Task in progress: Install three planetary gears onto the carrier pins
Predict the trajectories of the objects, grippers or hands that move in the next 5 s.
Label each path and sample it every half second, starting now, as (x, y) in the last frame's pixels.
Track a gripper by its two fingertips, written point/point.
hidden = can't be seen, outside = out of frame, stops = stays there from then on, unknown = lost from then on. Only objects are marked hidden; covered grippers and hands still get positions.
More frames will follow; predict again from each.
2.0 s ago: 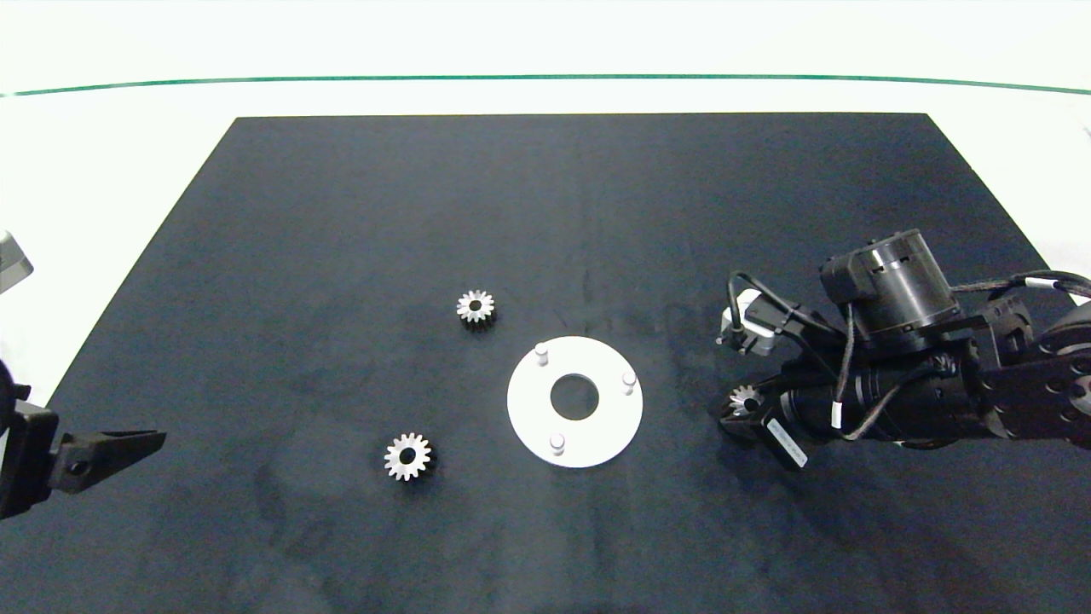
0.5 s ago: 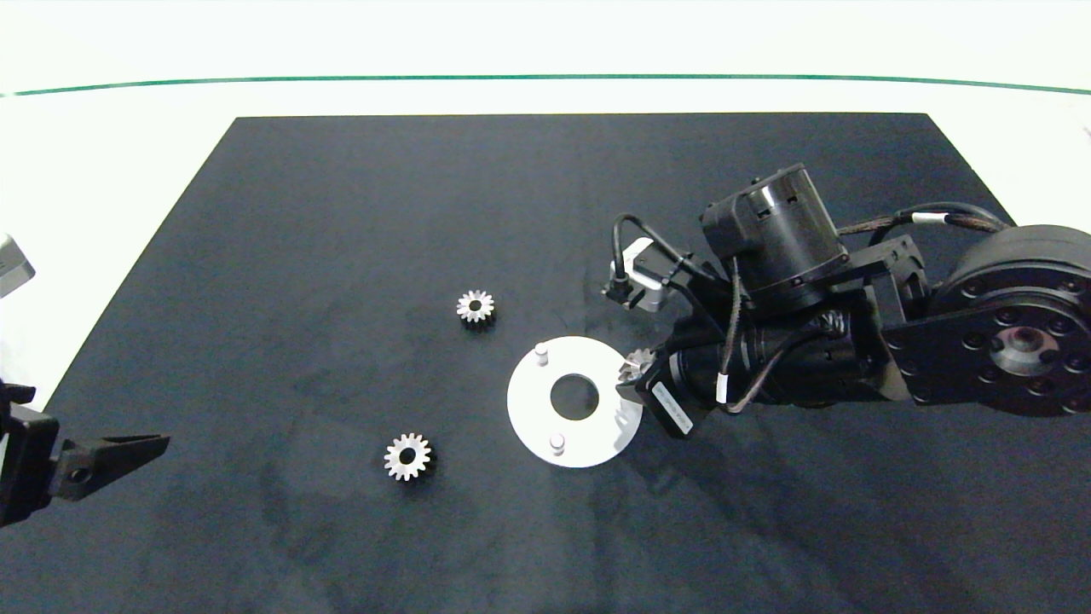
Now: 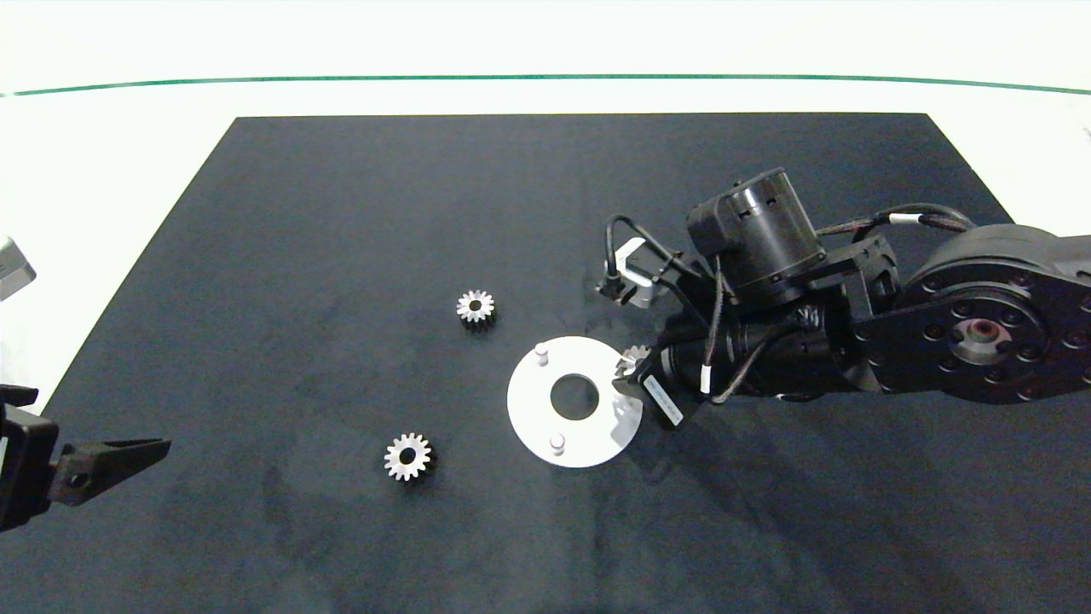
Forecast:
robot's left gripper: (15, 393)/(153, 438) (14, 393)/(152, 438) (17, 393)/(154, 439) (19, 394)/(156, 441) (19, 394)/(156, 441) (20, 394)/(157, 441) (20, 394)/(157, 441) (46, 393)/(177, 440) (228, 390)/(335, 428) (297, 407)/(396, 458) (322, 417)/(421, 456)
robot's right gripper: (625, 368)/(635, 358) (628, 369)/(638, 359) (624, 373)/(634, 362) (618, 373)/(628, 363) (617, 375)/(627, 365) (619, 377)/(629, 367) (594, 409)/(653, 346) (634, 406)/(699, 341) (830, 427)/(911, 348) (950, 476)/(1042, 384) (955, 493)/(1041, 389)

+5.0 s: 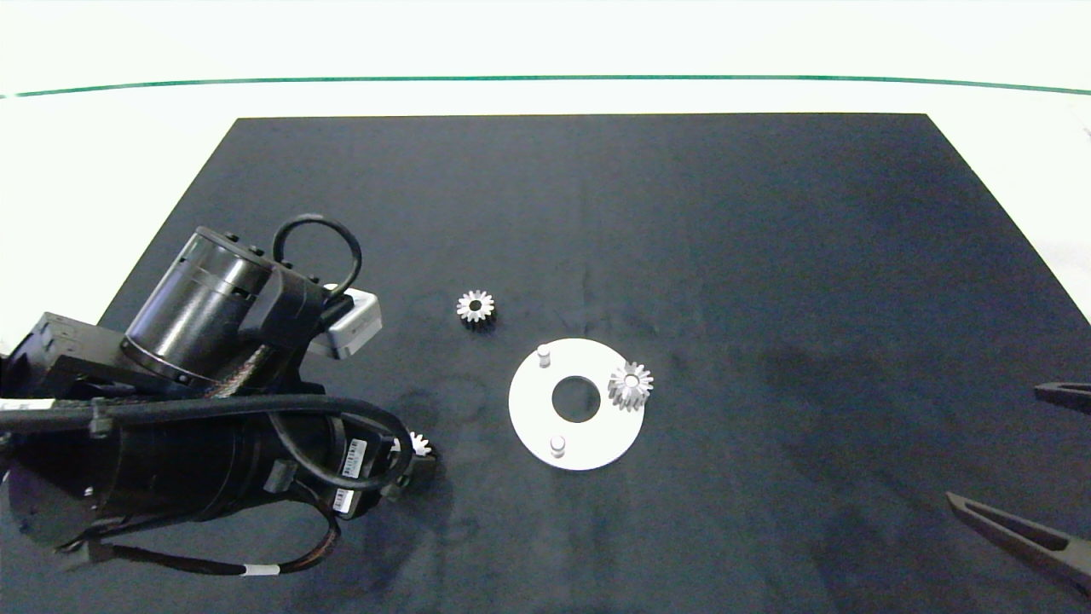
small silver gear: (407, 457) (407, 457) hidden hidden hidden hidden hidden hidden hidden hidden (413, 421)
robot's left gripper: (322, 417)/(421, 456) (346, 421)/(442, 454) (356, 428)/(449, 461) (362, 435)/(455, 467) (371, 440)/(454, 469) (381, 444)/(451, 468) (388, 447)/(443, 467) (396, 449)/(437, 464) (404, 452)/(430, 461) (399, 439)/(412, 443) (408, 433)/(409, 434)
robot's right gripper: (955, 493)/(1041, 389) (963, 511)/(1046, 400) (957, 520)/(1037, 407) (948, 521)/(1028, 409) (939, 535)/(1014, 418) (937, 538)/(1011, 420) (935, 541)/(1008, 423) (933, 546)/(1005, 426) stops

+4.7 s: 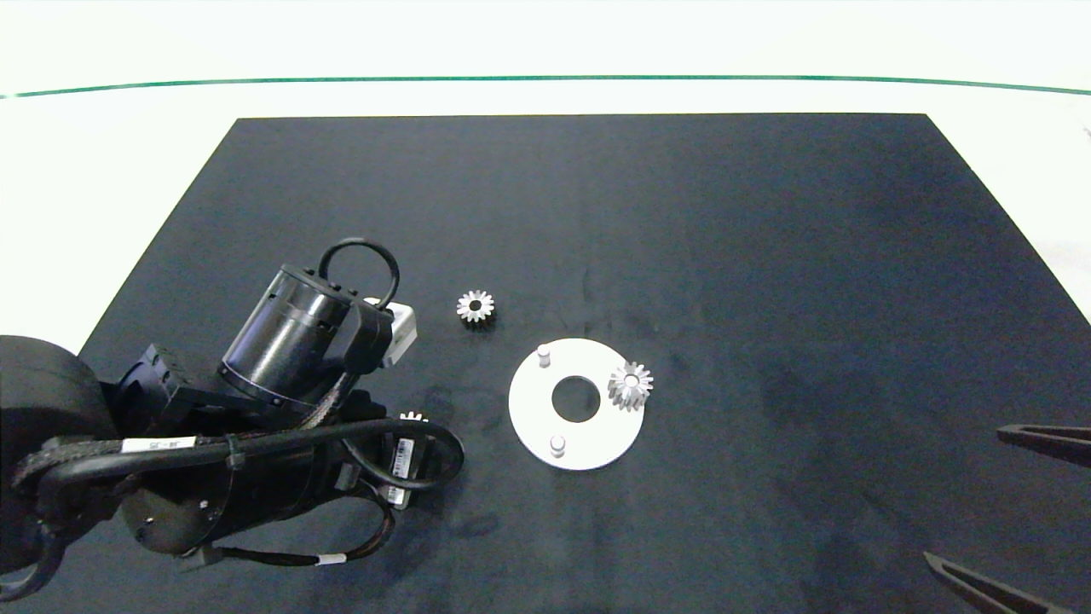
small silver gear: (413, 435) (414, 408) (454, 405) (491, 414) hidden hidden hidden hidden hidden hidden hidden
robot's left gripper: (400, 432)/(407, 434) (401, 413)/(402, 414) (448, 401)/(449, 401) (486, 416)/(487, 417) (528, 415)/(529, 416) (571, 425)/(572, 425) (575, 425)/(576, 426) (561, 430)/(561, 431) (550, 426)/(551, 426) (534, 432)/(535, 433) (544, 428)/(545, 429)
robot's right gripper: (931, 551)/(1003, 431) (949, 546)/(1024, 425) (982, 563)/(1054, 429) (999, 568)/(1069, 428) (1007, 569)/(1077, 427) (1014, 567)/(1086, 425) (1036, 563)/outside (1044, 562)/outside stops

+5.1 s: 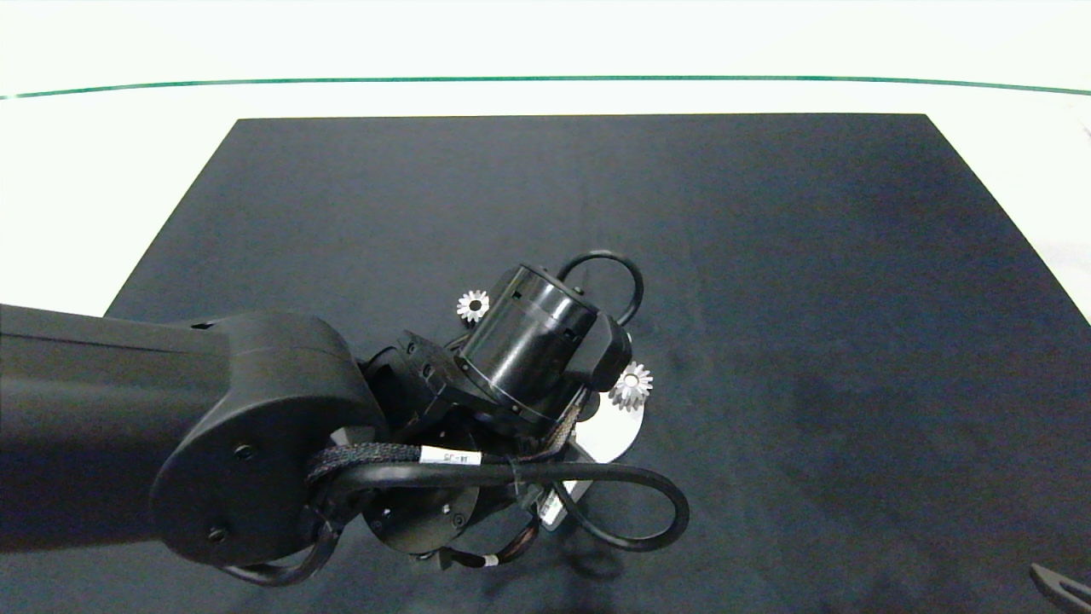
robot's left gripper: (546, 427)/(547, 428) (552, 438)/(553, 438) (558, 440)/(559, 441) (520, 404)/(599, 482) (515, 397)/(596, 474) (390, 266)/(482, 301) (410, 252)/(497, 277) (453, 282)/(532, 309) (450, 288)/(527, 314) (448, 294)/(518, 316) (453, 297)/(511, 315)
robot's right gripper: (1046, 565)/outside (1045, 565)/outside (1045, 566)/outside (1045, 565)/outside (1045, 565)/outside (1053, 563)/outside (1070, 561)/outside (1080, 561)/outside stops

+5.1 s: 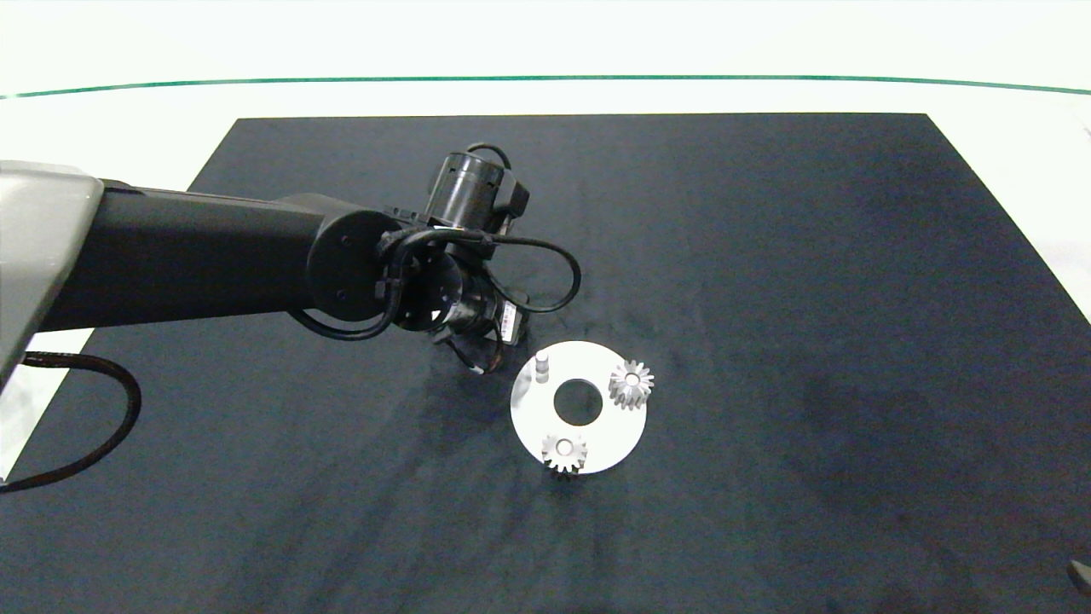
robot's left gripper: (454, 298)/(510, 316) (460, 301)/(505, 315) (466, 303)/(498, 313) (473, 310)/(493, 317) (473, 314)/(483, 318) (483, 321)/(493, 325) (479, 319)/(490, 323) (443, 302)/(529, 328) (430, 304)/(514, 328) (420, 307)/(503, 329) (430, 317)/(500, 336)

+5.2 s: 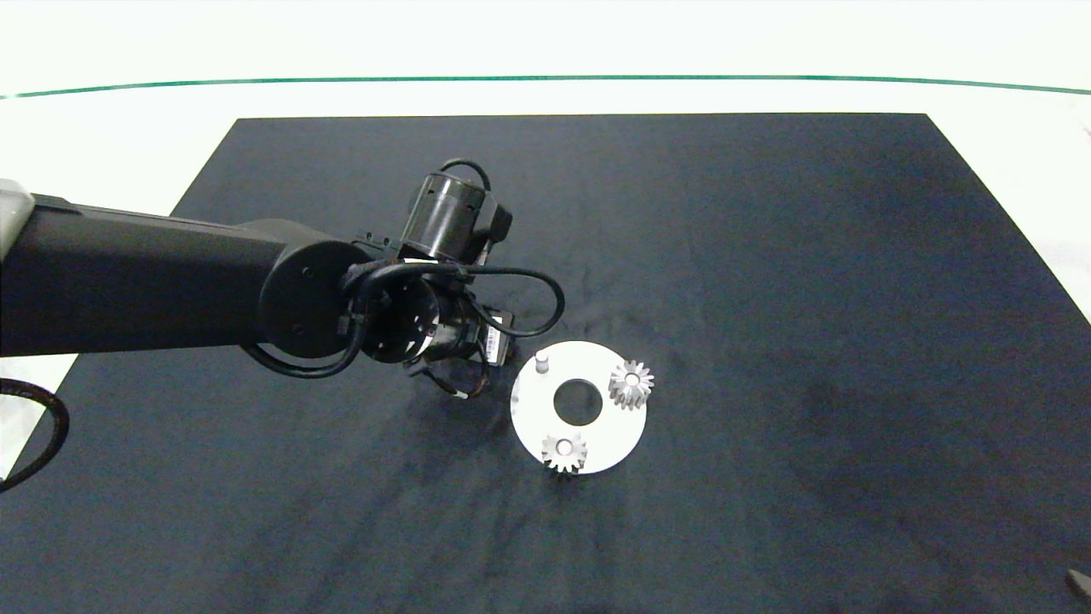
robot's left gripper: (435, 316)/(500, 333) (443, 323)/(494, 337) (448, 328)/(487, 339) (455, 329)/(481, 336) (455, 321)/(474, 326) (495, 329)/(515, 336) (519, 345)/(538, 355) (521, 346)/(540, 355) (529, 339)/(547, 349) (527, 344)/(545, 354) (524, 349)/(543, 358)
robot's right gripper: (1085, 571)/outside (1083, 572)/outside (1082, 573)/outside (1082, 573)/outside (1084, 573)/outside outside outside outside outside stops

